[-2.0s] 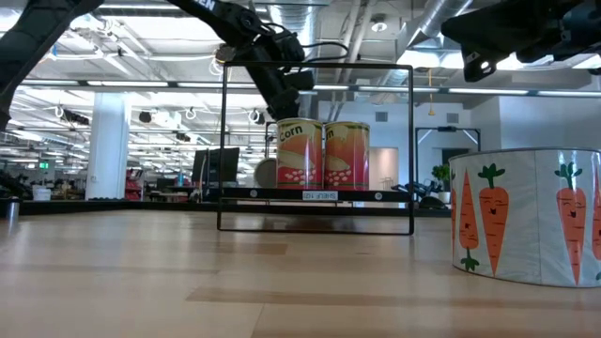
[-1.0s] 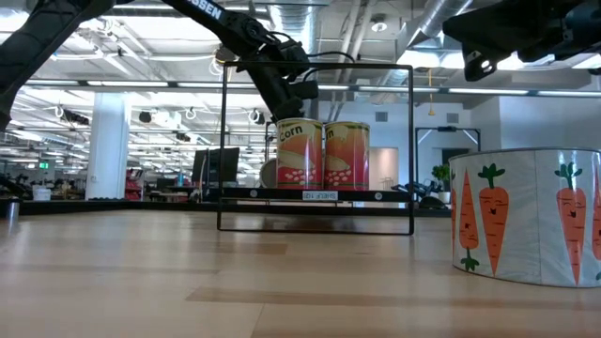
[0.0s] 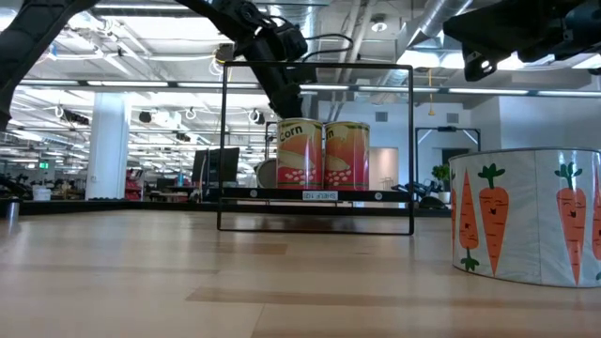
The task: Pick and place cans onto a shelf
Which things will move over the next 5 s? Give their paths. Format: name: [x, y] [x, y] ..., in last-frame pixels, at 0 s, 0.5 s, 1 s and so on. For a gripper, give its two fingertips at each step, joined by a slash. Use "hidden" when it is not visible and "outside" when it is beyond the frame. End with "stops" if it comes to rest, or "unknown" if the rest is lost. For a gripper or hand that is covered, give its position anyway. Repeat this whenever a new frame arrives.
green patterned can: [273, 176] [271, 176] [271, 176] [271, 176] [249, 184] [228, 192] [206, 200] [215, 192] [251, 156] hidden hidden
robot's left gripper: [306, 136]/[306, 136] [298, 105]/[297, 105] [271, 126]/[271, 126] [266, 147]/[266, 150] [281, 142]/[281, 142] [276, 167]/[276, 167] [220, 171]/[221, 172] [205, 192]/[204, 197] [241, 156]/[241, 156] [286, 149]/[286, 149] [299, 153]/[299, 153]
robot's right gripper: [449, 25]/[447, 27] [449, 30]/[448, 31] [450, 39]/[449, 40] [450, 45]/[449, 47] [451, 49]/[450, 50] stops

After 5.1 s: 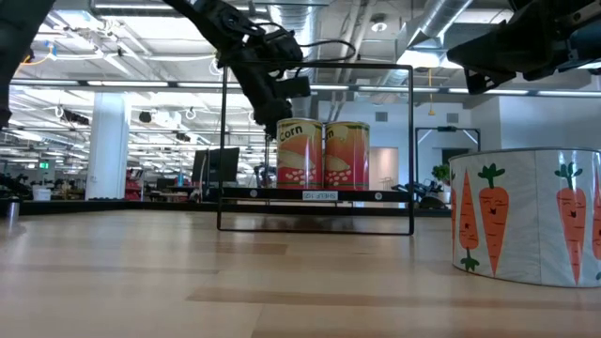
white can with carrot drawings: [537, 216] [537, 216] [537, 216] [537, 216] [537, 216] [527, 216] [448, 205] [289, 175] [236, 201] [227, 206] [228, 206]
robot's left gripper: [297, 155]/[297, 155] [300, 165]/[300, 166] [304, 156]/[304, 156] [306, 127]/[306, 127] [254, 89]/[254, 89] [214, 73]/[214, 73] [214, 72]/[214, 72] [214, 73]/[213, 73] [213, 74]/[213, 74] [210, 80]/[209, 80] [186, 28]/[186, 28]
robot's right gripper: [452, 54]/[451, 55] [452, 54]/[451, 55] [453, 54]/[451, 55] [462, 51]/[460, 52] [474, 57]/[471, 59] [595, 116]/[532, 124] [495, 170]/[490, 169] [307, 137]/[305, 137] [254, 168]/[251, 166] [259, 52]/[252, 60] outside

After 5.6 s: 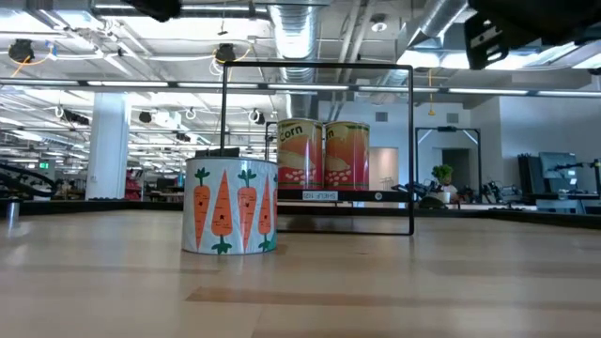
white can with carrot drawings: [230, 206] [230, 206] [222, 151] [231, 115] [256, 117] [280, 118] [286, 133] [289, 151] [291, 161] hidden hidden
robot's left gripper: [171, 4]/[170, 4] [224, 133]/[202, 135] [197, 171]/[195, 172] outside [255, 9]/[255, 9] [286, 78]/[286, 78] [300, 115]/[300, 115] [283, 137]/[283, 137] [291, 144]/[291, 144] [293, 153]/[293, 153] [294, 158]/[293, 158]
robot's right gripper: outside outside outside outside [390, 38]/[390, 39] [380, 57]/[380, 58] [378, 48]/[379, 49] stops

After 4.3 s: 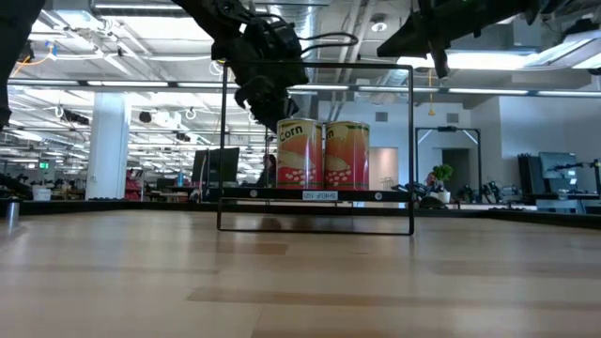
robot's left gripper: [295, 144]/[295, 144] [293, 158]/[293, 158] [294, 158]/[292, 158] [291, 132]/[291, 131] [272, 159]/[272, 159] [278, 156]/[278, 156] [280, 88]/[280, 88] [289, 72]/[289, 72] [254, 76]/[254, 76] [209, 79]/[209, 79] [184, 78]/[184, 78]
robot's right gripper: [379, 50]/[379, 51] [379, 51]/[379, 52] [379, 51]/[379, 52] [379, 50]/[380, 52] [379, 51]/[379, 52] [379, 51]/[380, 52] [377, 57]/[377, 57] [374, 56]/[374, 56] [398, 72]/[398, 72] [428, 74]/[428, 74] [432, 83]/[432, 83]

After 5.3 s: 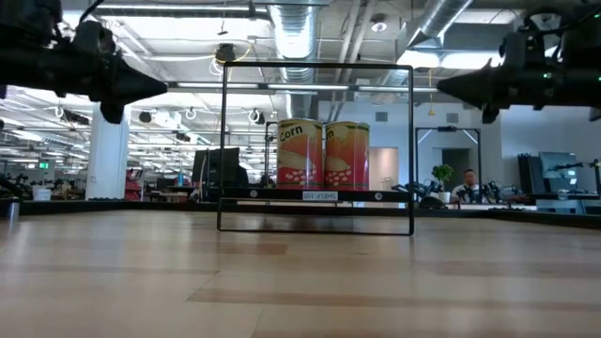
robot's left gripper: [168, 89]/[168, 89] [164, 108]/[164, 108] [160, 118]/[160, 118] stops
robot's right gripper: [439, 82]/[439, 82] [438, 100]/[438, 101] [442, 130]/[442, 132] [446, 88]/[445, 89] [464, 70]/[463, 71] [461, 101]/[461, 102] stops

